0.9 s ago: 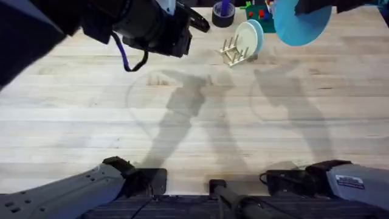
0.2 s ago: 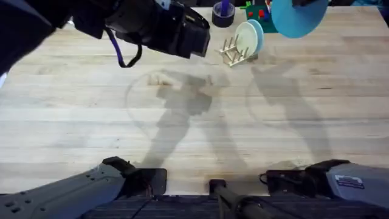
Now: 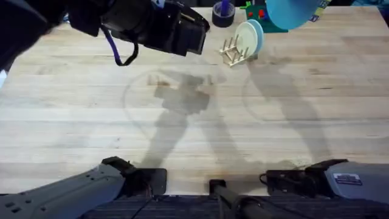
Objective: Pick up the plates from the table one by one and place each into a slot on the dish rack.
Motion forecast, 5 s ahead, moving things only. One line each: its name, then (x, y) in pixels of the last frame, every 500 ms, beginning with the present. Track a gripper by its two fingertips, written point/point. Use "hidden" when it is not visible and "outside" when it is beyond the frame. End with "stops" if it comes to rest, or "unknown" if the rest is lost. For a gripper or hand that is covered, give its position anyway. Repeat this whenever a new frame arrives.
blue plate: (294, 1) (269, 0) (258, 7) (249, 18) (251, 17) (253, 16) (252, 18) (250, 24) (247, 30) (245, 33) (243, 35)
robot's right gripper: outside outside outside (249, 15)/(249, 15) (251, 12)/(251, 12) (254, 10)/(254, 10) (251, 14)/(251, 14) (248, 21)/(248, 21) (247, 28)/(247, 28) (246, 28)/(246, 28) (244, 30)/(244, 30)

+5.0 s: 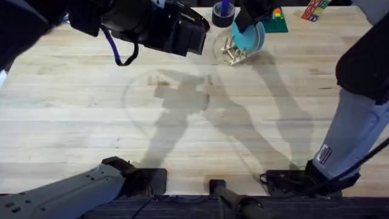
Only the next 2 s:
robot's right gripper: (244, 30)/(244, 30) (241, 34)/(245, 33) (242, 37)/(247, 34) (249, 11)/(257, 8) outside

